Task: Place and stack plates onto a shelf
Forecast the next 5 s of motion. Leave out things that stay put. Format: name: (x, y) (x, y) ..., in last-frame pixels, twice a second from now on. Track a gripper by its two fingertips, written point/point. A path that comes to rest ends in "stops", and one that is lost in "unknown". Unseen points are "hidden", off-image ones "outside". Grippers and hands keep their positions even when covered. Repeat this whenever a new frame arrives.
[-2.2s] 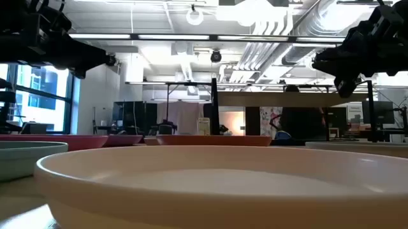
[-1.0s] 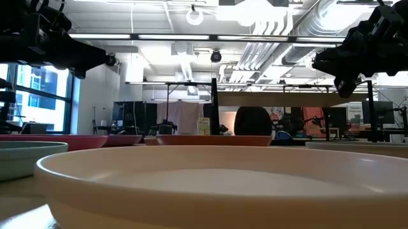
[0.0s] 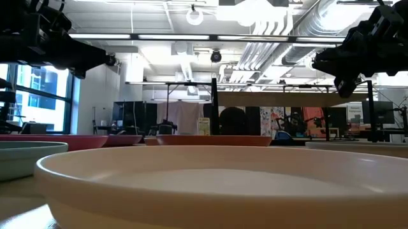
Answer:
robot's left gripper: (109, 57)/(105, 53) (110, 52)/(107, 45) (105, 29)/(105, 22) (93, 12)/(93, 4) (95, 14)/(94, 6) outside outside outside (115, 5)/outside (114, 12)/(113, 3) (111, 21)/(111, 13)
robot's right gripper: (317, 59)/(314, 64) (317, 59)/(314, 64) (317, 59)/(314, 64) (317, 58)/(315, 65) (315, 60)/(313, 66) (321, 17)/(317, 24) outside outside (295, 10)/(296, 18) (301, 49)/(304, 56) (312, 76)/(316, 82)

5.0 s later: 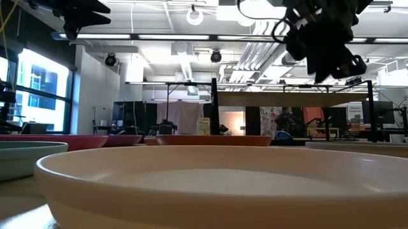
beige plate: (371, 153) (371, 153) (371, 153) (371, 153) (371, 153) (371, 153) (365, 142) (354, 124) (345, 82) (311, 40) (282, 36)
robot's right gripper: (312, 76)/(316, 82) (334, 114)/(339, 117) (340, 137)/(344, 138) (339, 144)/(343, 144) (335, 145)/(339, 145) (345, 158)/(349, 158) (354, 156)/(354, 156) (330, 105)/(330, 105) (321, 53)/(321, 53) (292, 0)/(292, 0) (275, 16)/(275, 16)

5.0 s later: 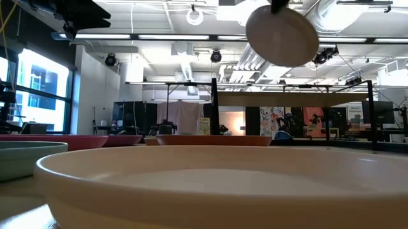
beige plate: (282, 36) (282, 49) (290, 63) (303, 80) (310, 83) (312, 84) (312, 85) (312, 85) (316, 86) (318, 86) (312, 87)
robot's right gripper: (275, 16)/(275, 16) (274, 38)/(274, 38) (288, 58)/(288, 58) (298, 80)/(298, 80) (299, 77)/(299, 77) (301, 79)/(301, 79) (301, 82)/(301, 82) (301, 82)/(301, 82) (305, 83)/(305, 83) (306, 83)/(306, 83) (301, 83)/(301, 83)

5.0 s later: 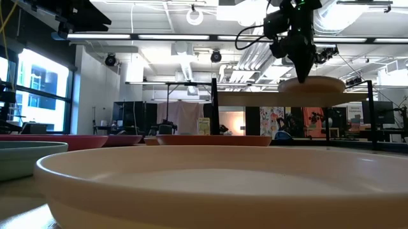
green plate: (8, 160) (8, 160) (8, 160) (8, 160) (8, 160) (8, 160) (8, 160) (8, 160) (10, 160) (11, 157) (34, 131)
robot's left gripper: (109, 29)/(112, 24) (109, 29)/(112, 24) (109, 29)/(112, 23) (114, 41)/(117, 34) (125, 59)/(126, 49) (97, 62)/(91, 50) (61, 94)/(45, 85) (56, 132)/(38, 128) (48, 162)/(29, 161) (36, 160)/(35, 159) (59, 126)/(58, 126)
robot's right gripper: (301, 83)/(301, 83) (299, 82)/(300, 83) (292, 75)/(293, 76) (282, 59)/(284, 62) (280, 45)/(284, 50) (284, 38)/(290, 42) (277, 35)/(283, 39) (272, 33)/(278, 38) stops

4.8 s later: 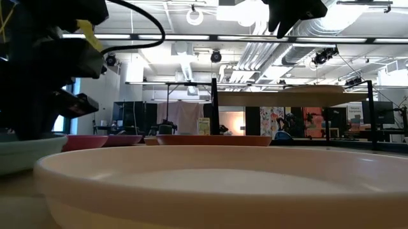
green plate: (8, 153) (74, 98) (146, 67) (175, 67) (185, 66) (194, 65) (206, 67) (220, 71) (242, 62) (271, 53) (288, 57)
robot's left gripper: (34, 150)/(33, 150) (105, 94)/(105, 94) (148, 71)/(148, 71) (162, 67)/(162, 67) (175, 69)/(175, 69) (179, 65)/(179, 65) (180, 65)/(181, 63) (180, 63)/(185, 58) (181, 52)/(185, 46) (181, 52)/(185, 47) (171, 62)/(175, 58)
robot's right gripper: (273, 33)/(278, 38) (271, 35)/(277, 39) (258, 31)/(264, 36) (237, 40)/(243, 45) (231, 53)/(237, 57) (234, 61)/(238, 63) (236, 62)/(236, 62) (244, 64)/(244, 64) (266, 55)/(266, 55) (292, 48)/(292, 48) (309, 52)/(309, 52)

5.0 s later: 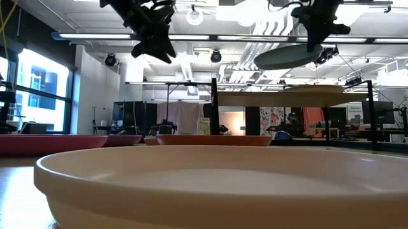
green plate: (288, 57) (294, 57) (303, 62) (312, 67) (308, 83) (311, 81) (310, 84) (310, 85) (309, 87) stops
robot's left gripper: (171, 62)/(175, 58) (162, 58)/(165, 55) (157, 57)/(160, 55) stops
robot's right gripper: (309, 52)/(309, 52) (316, 51)/(316, 51) (325, 61)/(325, 61) (341, 65)/(341, 65) (337, 84)/(337, 84) (340, 82)/(340, 82) (339, 84)/(339, 84) (338, 84)/(338, 84) (338, 84)/(338, 84) (335, 84)/(341, 87) (326, 70)/(332, 74)

